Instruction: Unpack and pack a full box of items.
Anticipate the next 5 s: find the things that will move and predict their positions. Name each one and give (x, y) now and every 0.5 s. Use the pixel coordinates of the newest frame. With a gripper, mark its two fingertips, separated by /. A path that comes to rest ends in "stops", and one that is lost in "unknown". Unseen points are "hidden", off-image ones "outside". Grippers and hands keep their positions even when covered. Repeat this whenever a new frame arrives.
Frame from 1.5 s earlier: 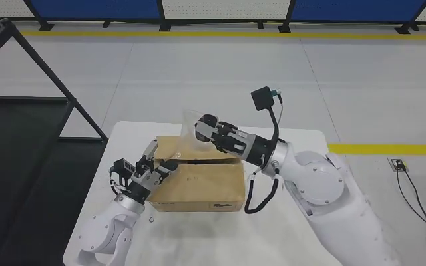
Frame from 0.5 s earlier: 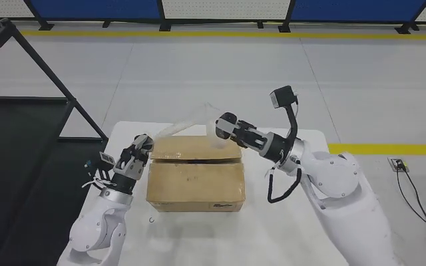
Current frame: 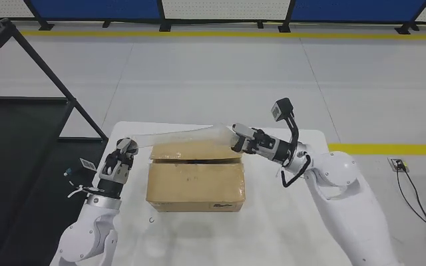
clear tape strip: (183, 136) (179, 154) (174, 172) (174, 165) (176, 153) (182, 134) (192, 111) (201, 89) (210, 80) (217, 81) (208, 84)
robot's left gripper: (129, 137)/(128, 137) (129, 139)/(129, 139) (139, 139)/(138, 138) (144, 109)/(144, 109) (147, 109)/(147, 109) (166, 56)/(166, 56) (144, 25)/(143, 25) (157, 15)/(157, 15) (175, 16)/(174, 16) (185, 17)/(185, 17) (171, 11)/(171, 11)
robot's right gripper: (235, 125)/(233, 139) (242, 128)/(240, 145) (237, 142)/(242, 150) (246, 158)/(245, 147) (234, 173)/(238, 159) (222, 174)/(231, 152) (226, 177)/(243, 150) (219, 180)/(244, 149) (205, 179)/(241, 149) (212, 161)/(239, 143) (228, 151)/(228, 151)

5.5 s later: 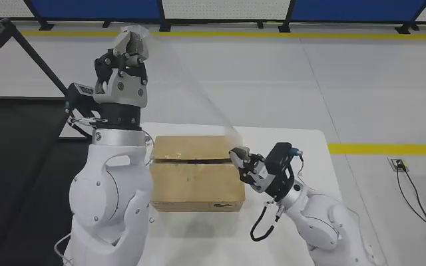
clear tape strip: (187, 85) (179, 91) (173, 104) (170, 125) (171, 131) (175, 141) (179, 150) (182, 154) (184, 157) (190, 159) (193, 161)
robot's left gripper: (128, 32)/(127, 31) (119, 39)/(118, 39) (98, 59)/(97, 59) (89, 90)/(89, 89) (92, 94)/(91, 94) (99, 122)/(99, 122) (110, 137)/(110, 137) (115, 141)/(115, 140) (120, 147)/(120, 147) (129, 155)/(128, 154) (132, 157)/(132, 157)
robot's right gripper: (228, 151)/(228, 151) (225, 157)/(226, 157) (228, 161)/(229, 160) (236, 156)/(236, 156) (232, 164)/(232, 164) (242, 154)/(242, 154) (239, 168)/(239, 168) (237, 168)/(237, 169) (240, 166)/(240, 166) (243, 166)/(244, 166) (244, 165)/(244, 165)

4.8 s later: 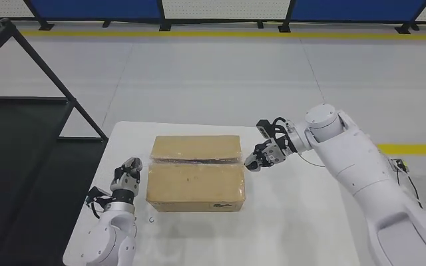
robot's left gripper: (132, 158)/(132, 157) (134, 157)/(134, 157) (137, 157)/(137, 157) (136, 158)/(136, 157) (136, 159)/(135, 158) (143, 165)/(129, 152) (142, 168)/(125, 152) (142, 174)/(114, 151) (141, 174)/(113, 151) (136, 173)/(105, 152) (127, 166)/(89, 148)
robot's right gripper: (244, 165)/(244, 165) (243, 165)/(243, 166) (241, 167)/(241, 167) (240, 166)/(240, 166) (240, 166)/(240, 166) (241, 165)/(241, 165) (243, 164)/(243, 164) (244, 166)/(244, 166) (244, 166)/(245, 166) (240, 157)/(250, 172) (241, 144)/(260, 177)

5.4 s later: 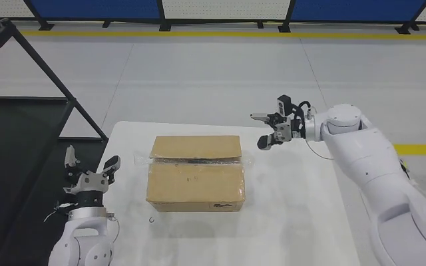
robot's left gripper: (116, 159)/(65, 147) (128, 162)/(84, 148) (130, 163)/(85, 149) (131, 164)/(86, 149) (130, 163)/(86, 149) (131, 163)/(87, 148) (132, 163)/(88, 148) (137, 160)/(91, 145) (170, 158)/(145, 132) (171, 148)/(168, 140) (163, 151)/(163, 151)
robot's right gripper: (251, 114)/(259, 145) (235, 119)/(244, 141) (225, 148)/(226, 149) (229, 155)/(229, 155) (230, 154)/(231, 154) (228, 154)/(228, 154) (226, 158)/(226, 159) stops

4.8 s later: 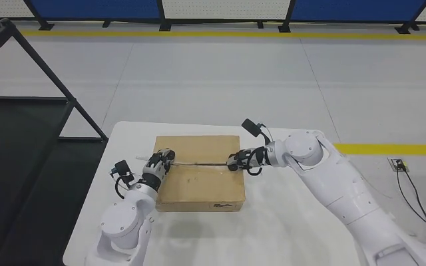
robot's left gripper: (168, 149)/(168, 148) (158, 154)/(158, 154) (154, 160)/(154, 160) (154, 162)/(154, 162) (152, 162)/(152, 162) (150, 162)/(150, 162) (144, 163)/(144, 163) (137, 162)/(137, 162) (117, 166)/(117, 166) (107, 169)/(107, 168) (113, 163)/(112, 163)
robot's right gripper: (226, 162)/(226, 162) (225, 161)/(226, 161) (225, 160)/(225, 160) (216, 163)/(217, 163) (207, 162)/(207, 162) (196, 162)/(197, 162) (186, 161)/(186, 161) (174, 163)/(174, 163) (164, 162)/(164, 162) (156, 163)/(156, 163) (171, 166)/(171, 166)

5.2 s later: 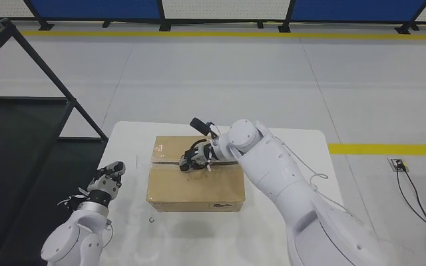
robot's left gripper: (117, 161)/(117, 161) (122, 156)/(121, 155) (126, 151)/(126, 151) (131, 148)/(131, 148) (133, 147)/(133, 147) (134, 147)/(134, 147) (132, 148)/(132, 148) (131, 148)/(130, 147) (122, 144)/(122, 144) (137, 154)/(137, 154) (139, 158)/(139, 158)
robot's right gripper: (178, 163)/(179, 163) (191, 164)/(191, 164) (202, 160)/(202, 160) (211, 158)/(211, 158) (224, 166)/(225, 166) (239, 164)/(240, 164) (240, 160)/(241, 160) (242, 161)/(242, 161) (243, 154)/(243, 154) (235, 151)/(235, 152) (210, 157)/(211, 157)

